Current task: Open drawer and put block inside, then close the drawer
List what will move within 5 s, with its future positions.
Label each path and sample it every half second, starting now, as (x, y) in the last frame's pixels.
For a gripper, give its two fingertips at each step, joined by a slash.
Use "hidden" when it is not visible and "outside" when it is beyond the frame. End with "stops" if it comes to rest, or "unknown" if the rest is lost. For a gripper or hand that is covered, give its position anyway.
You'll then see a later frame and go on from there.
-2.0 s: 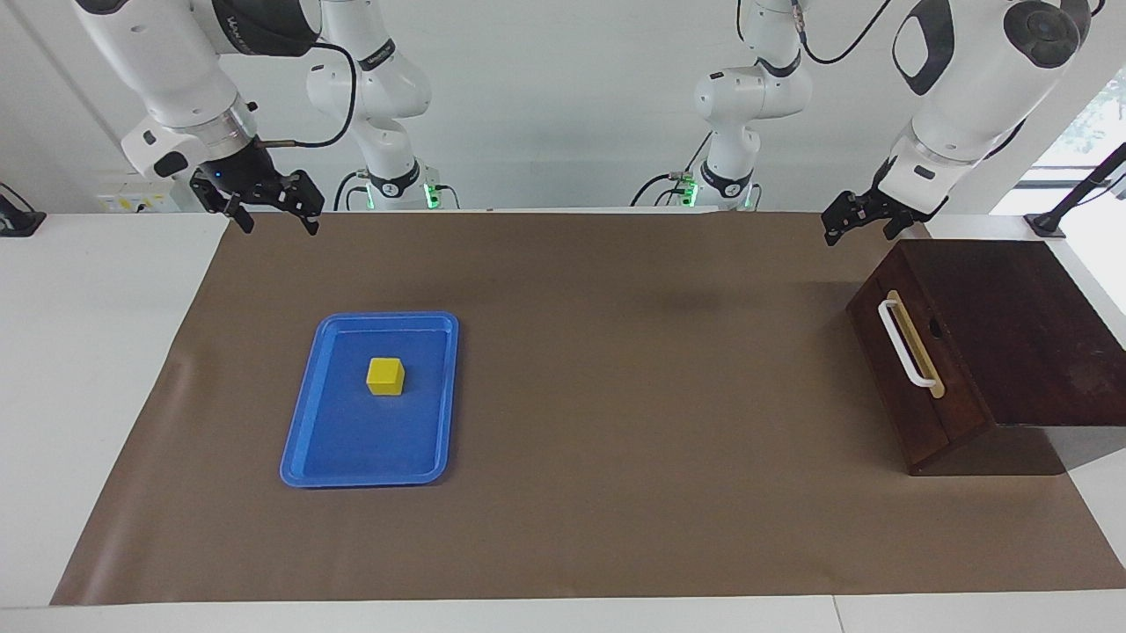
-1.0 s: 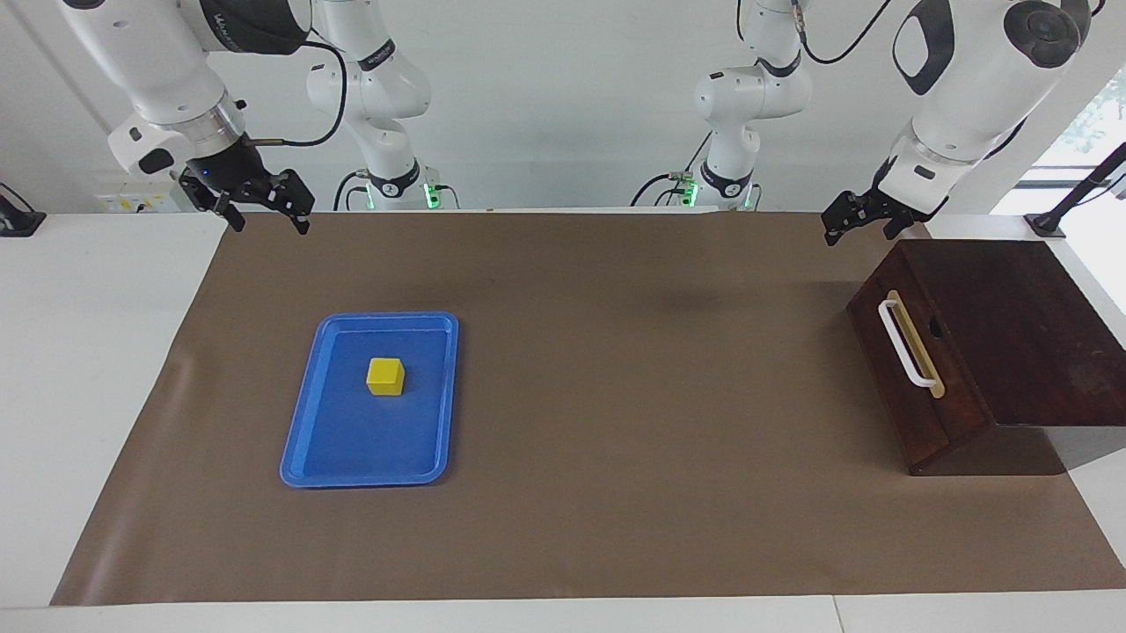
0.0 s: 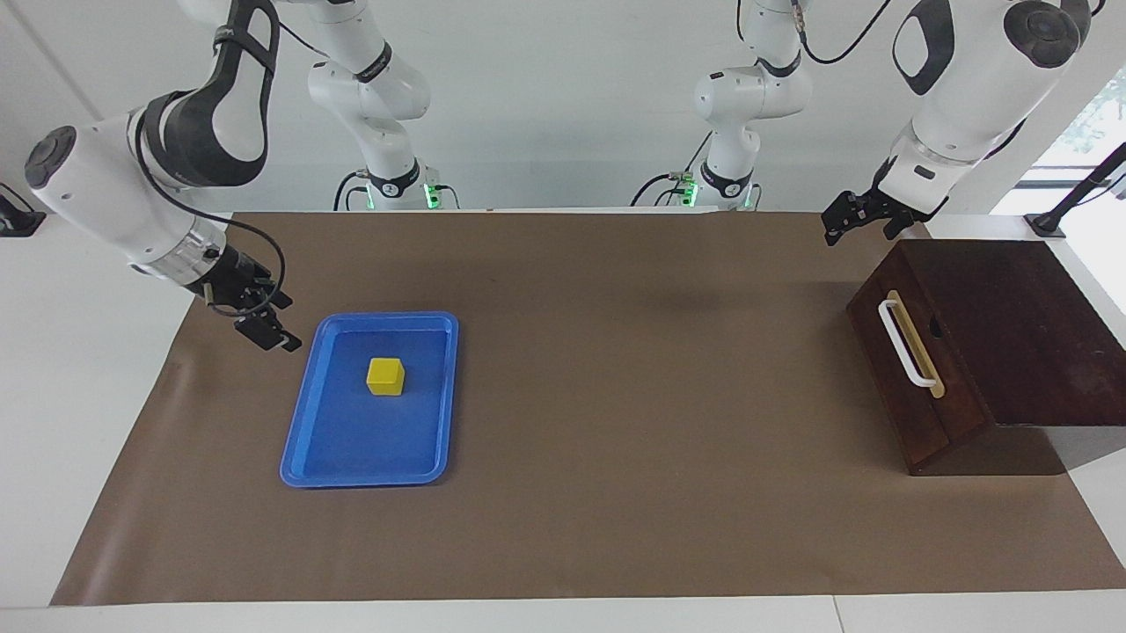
yellow block: (385, 376) (385, 376) (385, 376) (385, 376) (385, 376) (385, 376) (385, 376) (385, 376) (387, 376) (382, 376) (460, 360)
robot's left gripper: (831, 241)/(885, 235) (831, 241)/(885, 235) (831, 241)/(885, 235) (831, 241)/(885, 235) (831, 241)/(885, 235) (831, 241)/(885, 235) (831, 241)/(885, 235) (860, 266)/(915, 253) (835, 331)/(895, 323) (856, 349)/(916, 343) (848, 353)/(905, 348)
robot's right gripper: (285, 303)/(295, 341) (324, 348)/(319, 393) (341, 352)/(339, 397) (353, 347)/(346, 392) (363, 347)/(352, 392) (376, 356)/(363, 399) (383, 356)/(370, 398) (385, 361)/(374, 395) (386, 367)/(378, 391) (382, 368)/(374, 394) (450, 353)/(446, 381)

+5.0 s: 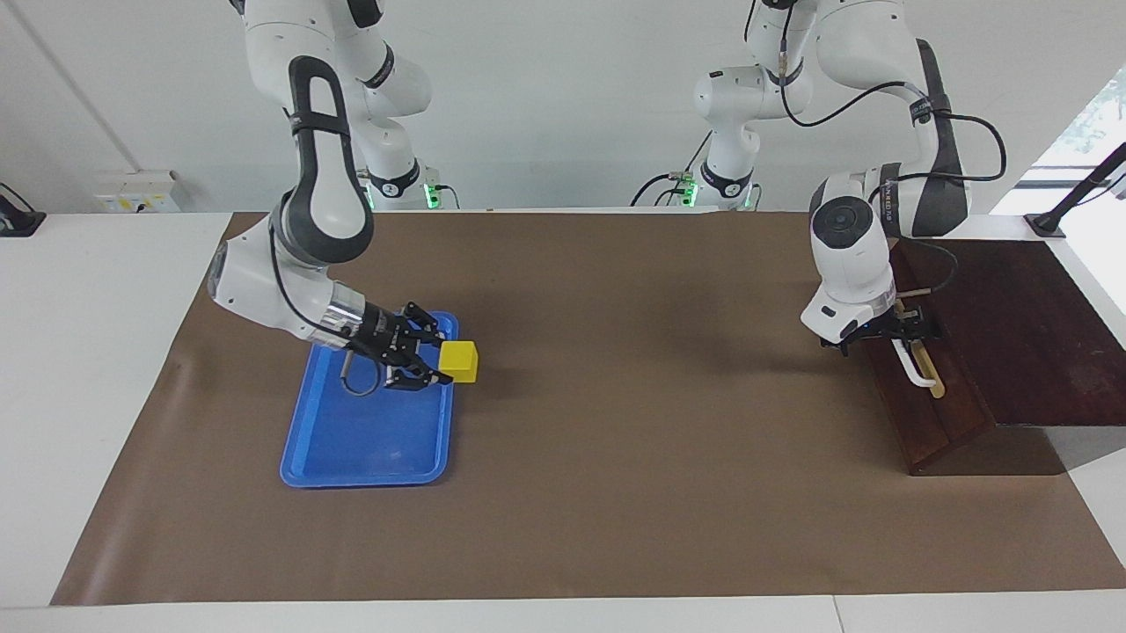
yellow block: (457, 360) (516, 351) (574, 341) (587, 339) (597, 337) stops
wooden drawer with white handle: (980, 346) (970, 347) (961, 348) (935, 348) (927, 348) (927, 348) (927, 348) (927, 348) (911, 349) (896, 351) (892, 352)
robot's left gripper: (848, 353)/(905, 348) (843, 359)/(900, 349) (823, 362)/(879, 351) (787, 362)/(841, 351) (737, 359)/(789, 349) (755, 357)/(809, 344) (806, 364)/(863, 355) (800, 370)/(856, 363) (777, 374)/(831, 366) (758, 372)/(811, 362) (764, 350)/(818, 335)
robot's right gripper: (444, 354)/(440, 382) (514, 341)/(512, 369) (573, 330)/(571, 357) (581, 330)/(578, 356) (592, 327)/(591, 353) stops

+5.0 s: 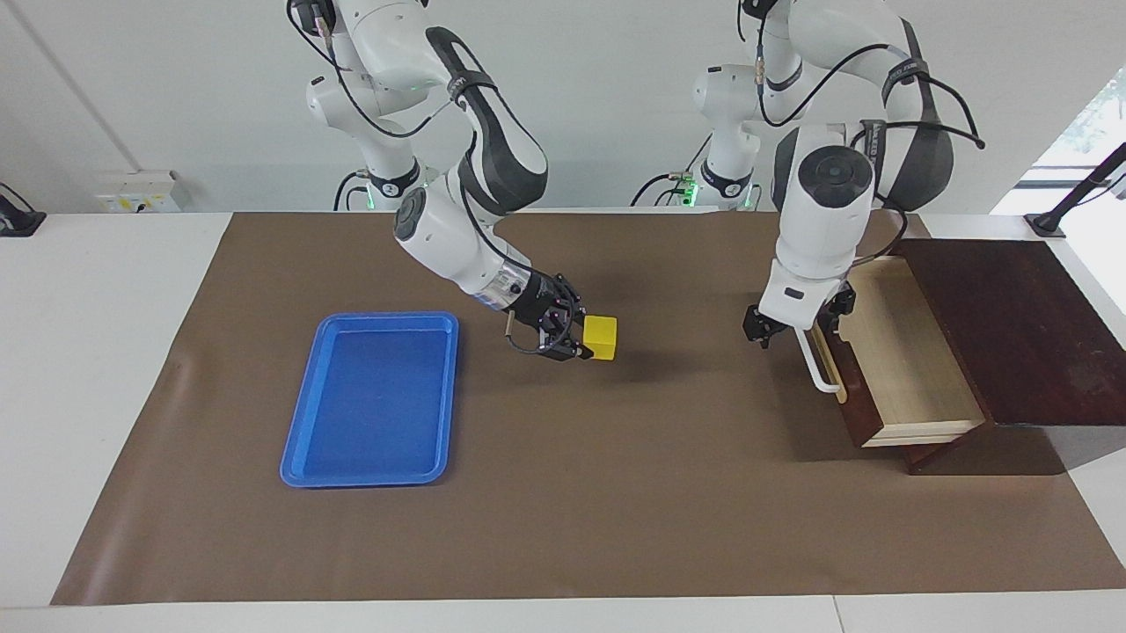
yellow block: (600, 336) (597, 339) (596, 339) (595, 338) (596, 336) (613, 336) (634, 336) (745, 331) (839, 326) (877, 326) (870, 330)
robot's left gripper: (765, 345)/(819, 329) (741, 341)/(760, 297) (651, 353)/(651, 308) (597, 361)/(603, 317) (601, 361)/(604, 323) (604, 359)/(605, 333) (620, 358)/(620, 331) (787, 347)/(776, 317) (930, 333)/(914, 306) (878, 348)/(866, 323) (889, 354)/(868, 315)
robot's right gripper: (592, 328)/(589, 354) (590, 330)/(588, 356) (589, 330)/(587, 356) (589, 331)/(586, 357) (589, 331)/(586, 357) (591, 329)/(589, 355) (584, 328)/(580, 362) (558, 332)/(551, 369) (554, 333)/(547, 370) (497, 316)/(501, 353) (369, 270)/(395, 298)

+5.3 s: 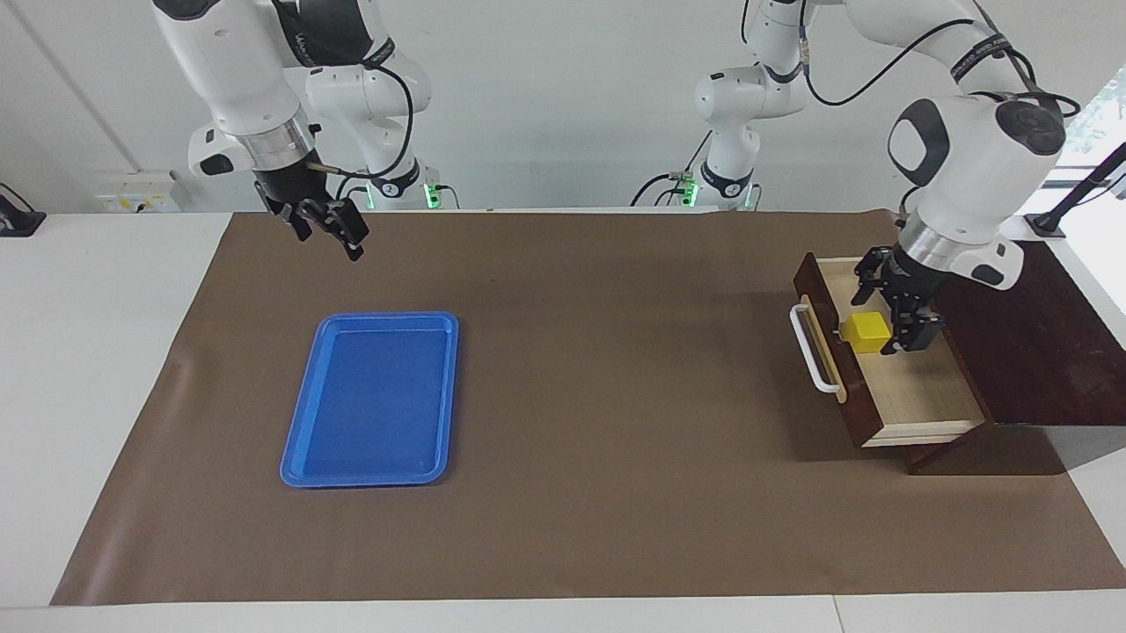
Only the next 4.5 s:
wooden drawer with white handle: (892, 352) (893, 351) (909, 349) (954, 347) (971, 346) (979, 346) stops
robot's left gripper: (889, 350)/(860, 306) (810, 363)/(794, 318) (844, 362)/(828, 317) (903, 358)/(880, 314) (929, 354)/(904, 310) (933, 346)/(914, 301) (906, 292)/(914, 251) (868, 258)/(911, 238) (835, 255)/(887, 246) (848, 246)/(902, 238)
robot's right gripper: (312, 241)/(358, 261) (284, 232)/(343, 236) (282, 233)/(342, 235) stops

